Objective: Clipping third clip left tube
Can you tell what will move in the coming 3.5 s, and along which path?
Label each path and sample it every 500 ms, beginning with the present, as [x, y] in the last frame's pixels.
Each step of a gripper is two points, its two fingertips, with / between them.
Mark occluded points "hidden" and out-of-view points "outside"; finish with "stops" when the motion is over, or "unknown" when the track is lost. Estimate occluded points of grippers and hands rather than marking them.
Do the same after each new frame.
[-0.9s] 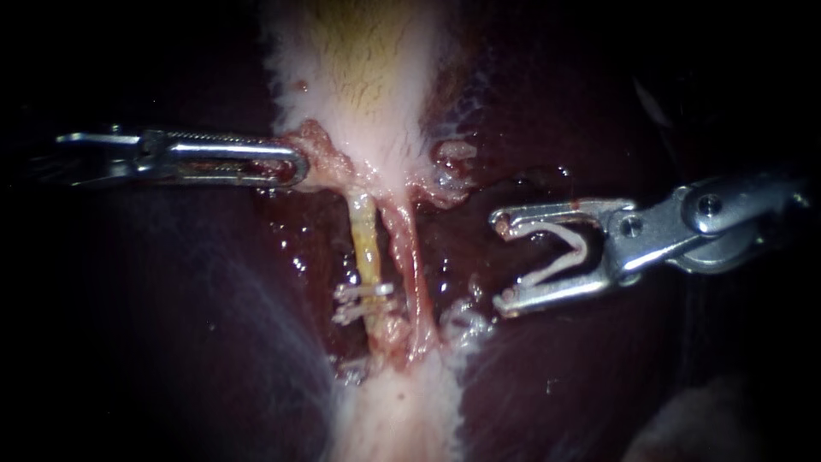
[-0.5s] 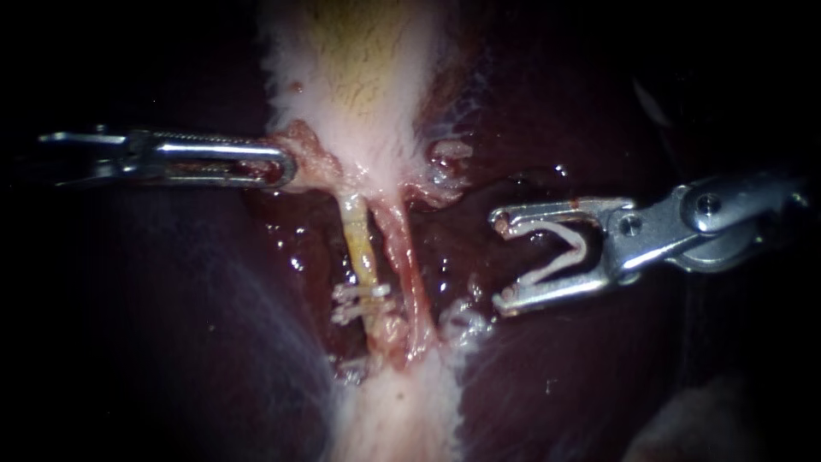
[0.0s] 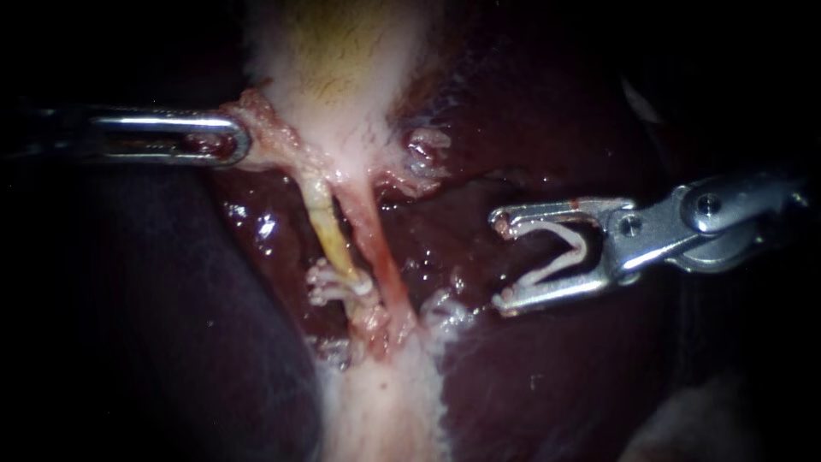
white surgical clip: [544, 259] [481, 257] [419, 254] [370, 250] [342, 244] [321, 239] [313, 226] [309, 217]
left gripper: [249, 141]/[242, 133] [249, 146]/[242, 138] [249, 151]/[241, 143] [249, 155]/[241, 148] [250, 158]/[242, 151] [248, 157]/[241, 149] [246, 152]/[238, 145] [245, 150]/[237, 142]
right gripper: [491, 218]/[495, 305] [437, 217]/[431, 301] [383, 216]/[366, 298] [340, 214]/[318, 291] [316, 209]/[294, 281] [296, 207]/[273, 275] [281, 198]/[261, 261] [271, 190]/[254, 252]

